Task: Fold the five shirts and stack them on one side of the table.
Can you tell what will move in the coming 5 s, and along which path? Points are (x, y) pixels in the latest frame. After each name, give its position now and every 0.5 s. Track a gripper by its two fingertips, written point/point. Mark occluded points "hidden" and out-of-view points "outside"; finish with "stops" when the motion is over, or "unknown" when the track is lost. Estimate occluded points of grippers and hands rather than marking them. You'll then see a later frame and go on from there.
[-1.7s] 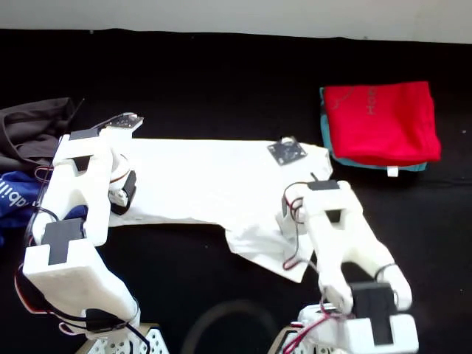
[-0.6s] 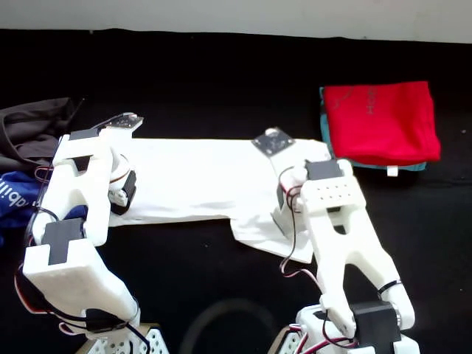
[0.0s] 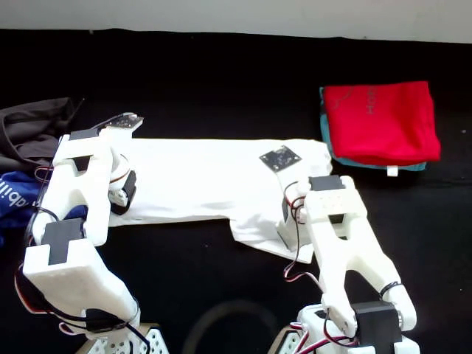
white T-shirt: (224, 189) (225, 189) (225, 190) (225, 190) (225, 188) (225, 188) (225, 186) (224, 186) (223, 187) (212, 180) (199, 173)
left gripper: (114, 196)/(119, 197) (114, 196)/(119, 197) (114, 196)/(119, 197) (114, 196)/(119, 197) (114, 196)/(119, 197) (114, 196)/(119, 197) (114, 193)/(120, 194) (116, 178)/(122, 178) (119, 162)/(124, 163) (111, 143)/(116, 144) (88, 133)/(98, 132)
right gripper: (296, 230)/(302, 228) (305, 227)/(311, 226) (312, 220)/(318, 218) (313, 204)/(319, 203) (327, 176)/(335, 175) (321, 156)/(335, 153) (320, 142)/(325, 142) (311, 146)/(316, 146) (301, 150)/(306, 150) (292, 147)/(298, 146) (285, 135)/(296, 133)

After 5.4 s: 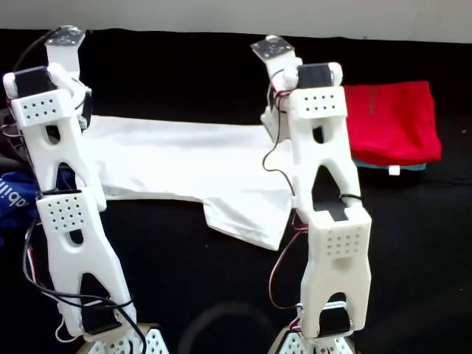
white T-shirt: (197, 173) (197, 173) (197, 173) (197, 173) (197, 173) (197, 171) (195, 164) (193, 158) stops
left gripper: (71, 131)/(87, 128) (92, 167)/(100, 167) (97, 177)/(103, 177) stops
right gripper: (280, 127)/(296, 123) (270, 143)/(282, 139) (240, 217)/(251, 211) (236, 227)/(250, 220) (227, 234)/(241, 227) (235, 223)/(242, 219) (251, 192)/(256, 189) (253, 156)/(258, 154) (269, 128)/(282, 125) (251, 134)/(260, 131) (238, 141)/(245, 139)

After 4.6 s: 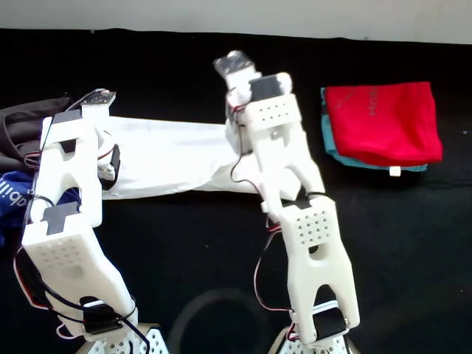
white T-shirt: (192, 158) (192, 158) (192, 157) (189, 158) (183, 159) (184, 159) (188, 157) stops
left gripper: (98, 177)/(104, 177) (98, 177)/(104, 177) (98, 177)/(104, 177) (78, 170)/(84, 169) (46, 159)/(52, 157) (50, 155)/(56, 152) (65, 149)/(71, 147) (74, 149)/(80, 147) (83, 150)/(88, 148) (69, 153)/(75, 151) (86, 150)/(102, 148)
right gripper: (245, 136)/(253, 134) (236, 142)/(242, 140) (234, 145)/(240, 142) (239, 140)/(245, 138) (246, 132)/(252, 130) (256, 136)/(262, 134) (271, 146)/(277, 145) (283, 139)/(288, 138) (293, 127)/(299, 126) (290, 127)/(296, 126) (302, 90)/(308, 89)

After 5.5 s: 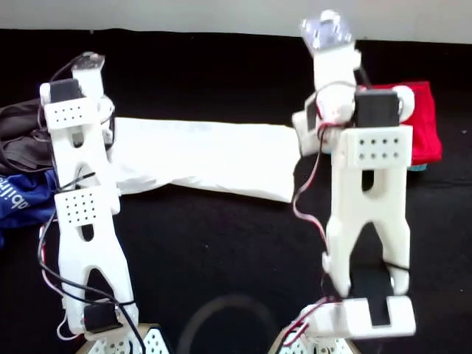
white T-shirt: (188, 157) (204, 154) (230, 155) (241, 157) stops
left gripper: (97, 144)/(103, 143) (142, 122)/(147, 123) (232, 125)/(237, 128) (270, 128)/(279, 133) (258, 121)/(272, 129) (205, 129)/(212, 132) (206, 159)/(212, 161) (186, 136)/(192, 137) (184, 116)/(190, 117) (151, 123)/(157, 123) (138, 145)/(144, 146)
right gripper: (319, 118)/(325, 117) (336, 197)/(342, 198) (334, 242)/(340, 243) (333, 249)/(339, 250) (333, 249)/(339, 250) (333, 249)/(339, 250) (333, 250)/(339, 251) (336, 243)/(342, 244) (350, 187)/(356, 188) (301, 158)/(312, 157) (287, 149)/(304, 148)

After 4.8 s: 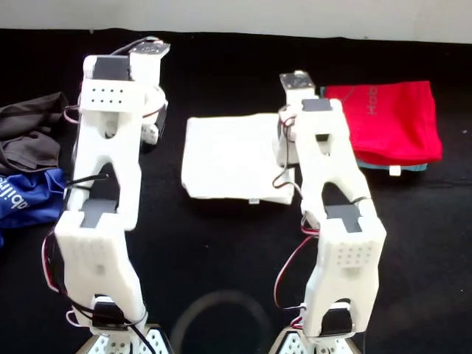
white T-shirt: (240, 158) (240, 158) (240, 158) (241, 158) (259, 152) (304, 138) (349, 124) (377, 116) (377, 118) (374, 119) (372, 120)
left gripper: (137, 139)/(143, 139) (139, 155)/(145, 156) (125, 155)/(131, 156) (119, 156)/(125, 156) stops
right gripper: (289, 156)/(305, 154) (284, 140)/(304, 139) (275, 140)/(297, 140) (272, 145)/(287, 145) (291, 144)/(296, 144) (335, 128)/(341, 129) (379, 113)/(385, 114) (407, 108)/(413, 109) (408, 115)/(414, 117) (403, 116)/(409, 117) (400, 115)/(407, 117)

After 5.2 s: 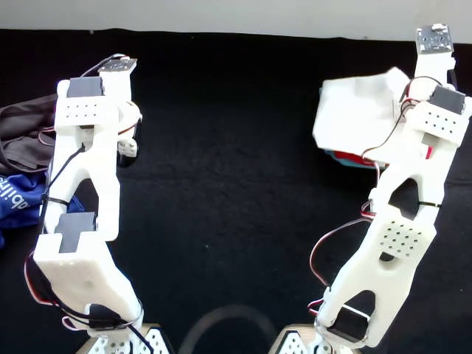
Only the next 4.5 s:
left gripper: (117, 154)/(123, 154) (121, 166)/(127, 166) (120, 165)/(126, 165) (119, 163)/(125, 163) (114, 159)/(120, 159) (100, 160)/(106, 160) (89, 177)/(95, 176) (92, 189)/(98, 188) stops
right gripper: (399, 115)/(407, 117) (408, 110)/(426, 117) (395, 109)/(410, 115) (382, 109)/(395, 113) (368, 100)/(378, 102) (362, 91)/(369, 92) (360, 116)/(367, 118) (352, 156)/(358, 157) (366, 159)/(372, 160) (402, 142)/(408, 145)

